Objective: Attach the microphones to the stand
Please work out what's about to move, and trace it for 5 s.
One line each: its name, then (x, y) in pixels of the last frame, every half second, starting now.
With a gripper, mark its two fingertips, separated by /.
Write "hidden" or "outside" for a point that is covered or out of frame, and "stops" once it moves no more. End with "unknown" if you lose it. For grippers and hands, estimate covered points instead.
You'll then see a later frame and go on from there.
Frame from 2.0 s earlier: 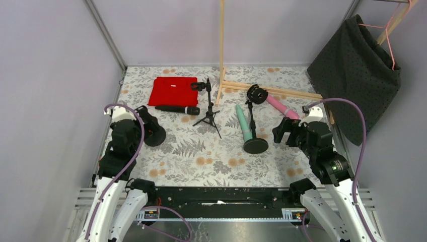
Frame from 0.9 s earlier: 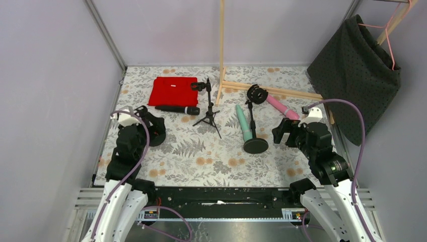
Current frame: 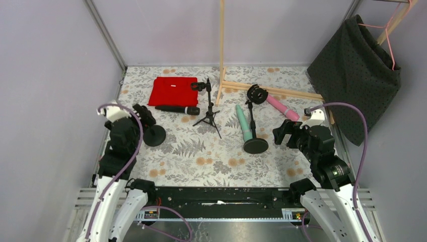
black round-base microphone stand with clip: (151, 129) (151, 129) (151, 129) (153, 129) (155, 128) (157, 128) (178, 135) (192, 143) stops
robot's left gripper: (130, 121)/(148, 110) (144, 132)/(158, 123) (141, 125)/(156, 119) (140, 121)/(154, 117) (145, 118)/(151, 117) (151, 117)/(155, 117) (173, 124)/(176, 124) (188, 133)/(195, 136) (186, 128)/(195, 133) (190, 126)/(195, 129) (193, 129)/(197, 131)
robot's right gripper: (274, 130)/(293, 131) (272, 130)/(291, 130) (269, 131)/(287, 131) (265, 134)/(283, 132) (264, 134)/(283, 132) (264, 134)/(283, 132) (264, 134)/(283, 132) (262, 134)/(281, 132) (263, 134)/(281, 132) (263, 133)/(281, 132) (257, 130)/(276, 129)

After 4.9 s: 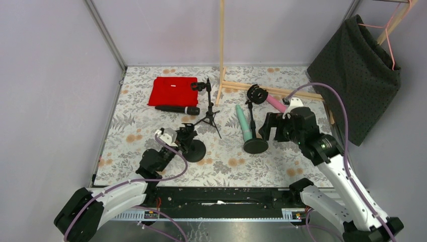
mint green microphone: (244, 124) (244, 124) (244, 124) (246, 128) (246, 129) (246, 131) (243, 118) (237, 140) (232, 154) (231, 157) (228, 156)
robot's left gripper: (192, 128)/(196, 130) (198, 135)/(201, 138) (199, 135)/(202, 139) (200, 136)/(203, 139) (200, 136)/(203, 139) (200, 136)/(203, 139) (201, 135)/(204, 139) (202, 134)/(205, 138) stops
robot's right gripper: (259, 131)/(278, 130) (243, 123)/(259, 123) (238, 122)/(251, 121) (239, 124)/(250, 123) (240, 129)/(252, 128) (243, 130)/(249, 129) (239, 118)/(246, 116) (234, 148)/(240, 144) (230, 160)/(236, 155) stops

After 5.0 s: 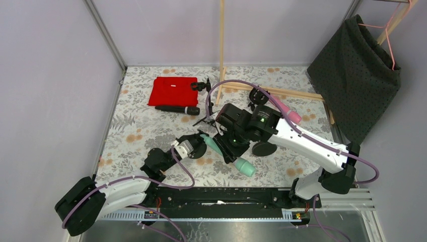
black round-base microphone stand with clip: (196, 145) (197, 145) (197, 144) (197, 144) (196, 142) (196, 141) (194, 140) (193, 138) stops
mint green microphone: (228, 156) (231, 153) (234, 149) (234, 147) (231, 145) (229, 142) (226, 139) (222, 135) (218, 133) (216, 133) (214, 133)
robot's right gripper: (227, 161)/(233, 156) (229, 158)/(235, 152) (232, 154)/(237, 147) (233, 152)/(238, 145) (232, 153)/(236, 146) (229, 146)/(234, 139) (227, 144)/(231, 137) (222, 140)/(226, 132) (217, 138)/(221, 130) (214, 137)/(218, 130) (213, 137)/(216, 130)

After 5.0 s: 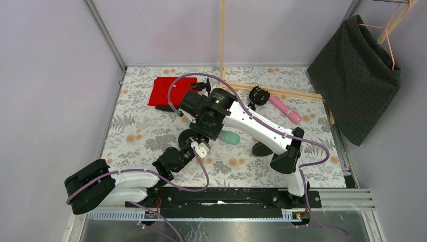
black round-base microphone stand with clip: (191, 138) (192, 138) (196, 139) (198, 141) (194, 141) (180, 137) (162, 128) (151, 127) (149, 127) (144, 121) (137, 117)
mint green microphone: (213, 133) (215, 135) (224, 143) (225, 142) (207, 125) (178, 111) (151, 99) (136, 97) (139, 97) (133, 91) (127, 85)
robot's left gripper: (210, 131)/(213, 135) (210, 132)/(213, 136) (216, 137)/(219, 141) (218, 137)/(220, 142) (203, 126)/(206, 129) (179, 119)/(183, 120) (153, 108)/(157, 108) (140, 108)/(145, 106) (142, 107)/(147, 106) (133, 103)/(138, 101) (125, 97)/(130, 95)
robot's right gripper: (213, 137)/(216, 130) (214, 138)/(218, 130) (208, 142)/(217, 127) (208, 132)/(222, 118) (224, 128)/(240, 117) (226, 132)/(243, 120) (226, 130)/(244, 120) (228, 131)/(246, 121) (230, 132)/(247, 123) (232, 130)/(249, 121) (229, 127)/(246, 117)

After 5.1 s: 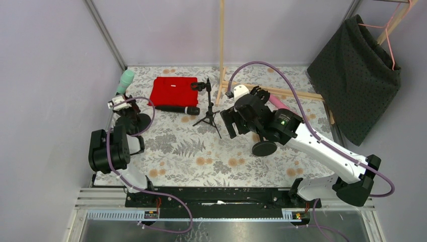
robot's left gripper: (125, 96)/(130, 95) (123, 102)/(135, 98) (120, 109)/(137, 102) (119, 117)/(131, 105) (132, 119)/(142, 106) (165, 130)/(180, 124) (173, 127)/(190, 125) stops
robot's right gripper: (228, 127)/(245, 117) (228, 128)/(245, 118) (230, 128)/(247, 119) (233, 131)/(251, 122) (242, 134)/(260, 128) (260, 121)/(279, 122) (274, 114)/(291, 120) (280, 103)/(297, 109) (280, 108)/(297, 109) (279, 114)/(294, 115) (280, 117)/(289, 118)

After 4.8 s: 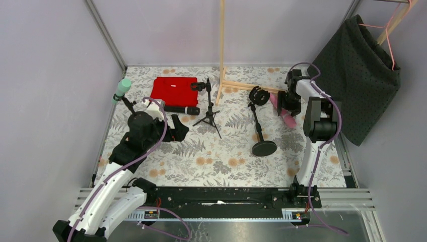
pink microphone: (283, 111) (284, 115) (289, 101) (246, 106) (218, 132) (220, 141) (237, 138) (227, 150) (218, 144) (217, 147) (217, 150)
robot's left gripper: (171, 127)/(188, 128) (169, 126)/(187, 127) (163, 125)/(181, 125) (160, 120)/(177, 123) (178, 123)/(189, 130) (183, 125)/(191, 133) (216, 144)/(226, 155) (204, 128)/(215, 137) (199, 130)/(211, 138) (211, 134)/(223, 142) (222, 140)/(228, 146)
robot's right gripper: (280, 115)/(291, 117) (281, 118)/(288, 119) (284, 105)/(291, 107) (249, 96)/(255, 96) (209, 146)/(214, 141) (212, 151)/(217, 147) (229, 146)/(235, 142) (222, 160)/(227, 155) (213, 154)/(217, 149) (213, 158)/(217, 152) (212, 159)/(216, 153)

